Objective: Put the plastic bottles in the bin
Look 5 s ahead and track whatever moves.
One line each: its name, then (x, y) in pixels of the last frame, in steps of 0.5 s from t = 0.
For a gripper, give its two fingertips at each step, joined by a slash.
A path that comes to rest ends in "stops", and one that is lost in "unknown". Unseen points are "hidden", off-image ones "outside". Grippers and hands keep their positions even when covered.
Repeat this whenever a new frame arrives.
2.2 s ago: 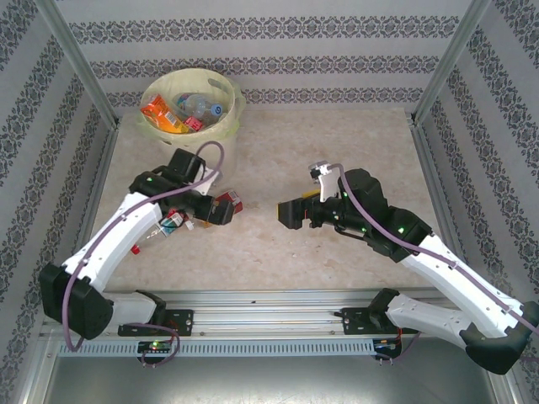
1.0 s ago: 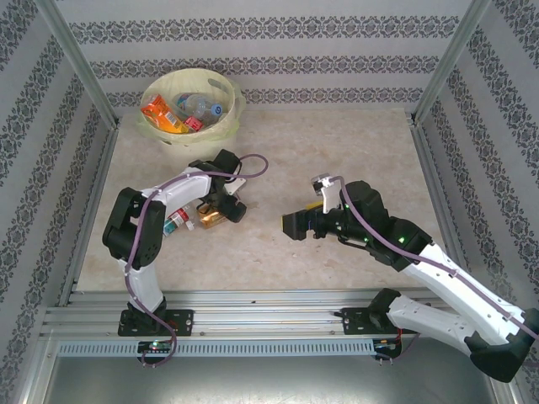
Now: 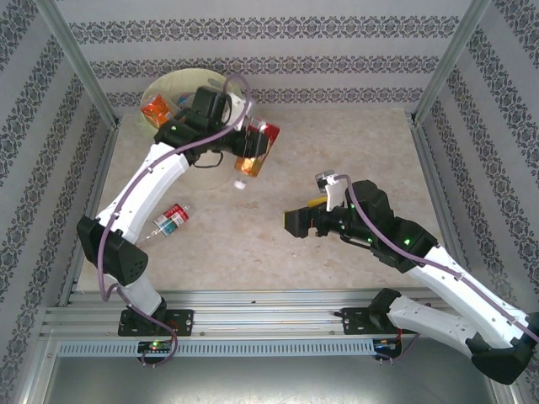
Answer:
red and gold labeled tea bottle: (255, 152) (235, 86) (188, 60) (179, 78) (189, 105) (188, 111) stops
robot's left gripper: (250, 140)/(265, 145) (226, 73)/(239, 67) (174, 54)/(187, 45) (164, 72)/(178, 62) (164, 84)/(185, 67) (149, 71)/(173, 59) (144, 100)/(167, 90) (143, 138)/(176, 135) (151, 184)/(183, 186) (152, 202)/(182, 209) (159, 208)/(186, 219)

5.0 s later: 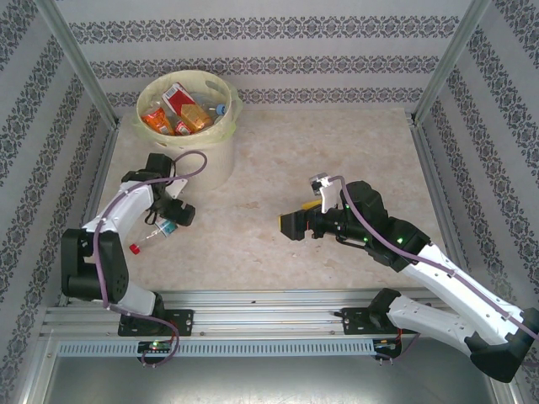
clear water bottle with red cap: (163, 226) (166, 228) (195, 232) (230, 187) (238, 132) (227, 82) (210, 76) (193, 70) (192, 72) stops
robot's left gripper: (159, 208)/(186, 219) (168, 215)/(190, 225) (201, 219)/(214, 228) (234, 179)/(247, 185) (248, 112)/(261, 111) (202, 65)/(213, 55) (171, 59)/(179, 46) (175, 67)/(184, 54) (170, 66)/(184, 49) (162, 66)/(180, 50) (141, 61)/(167, 45)

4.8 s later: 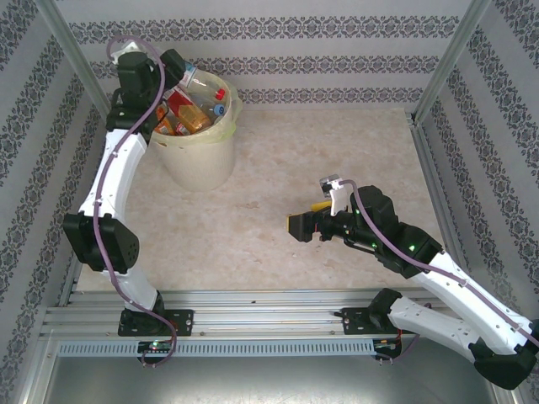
robot's left gripper: (153, 71)/(172, 56) (132, 52)/(163, 40) (140, 64)/(169, 57) (151, 59)/(172, 56) (151, 62)/(168, 57) (153, 72)/(169, 66) (152, 74)/(168, 69) (148, 82)/(169, 74) (143, 88)/(169, 81) (150, 130)/(181, 132) (158, 177)/(188, 176)
robot's right gripper: (287, 218)/(310, 209) (288, 219)/(311, 210) (285, 219)/(309, 211) (280, 217)/(305, 210) (281, 216)/(306, 209) (282, 215)/(306, 208) (282, 214)/(307, 207) (283, 215)/(307, 208) (283, 214)/(308, 206) (296, 196)/(326, 188) (321, 192)/(353, 187)

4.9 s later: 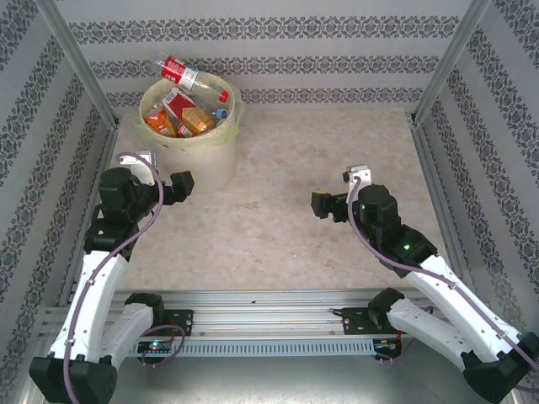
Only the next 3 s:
robot's left gripper: (158, 171)/(188, 172) (151, 195)/(181, 190) (150, 195)/(181, 192) (153, 188)/(183, 187) (160, 196)/(188, 196) (160, 184)/(188, 184) (160, 185)/(189, 186)
robot's right gripper: (317, 191)/(349, 186) (345, 193)/(376, 193) (350, 191)/(380, 192) (350, 185)/(378, 186) stops

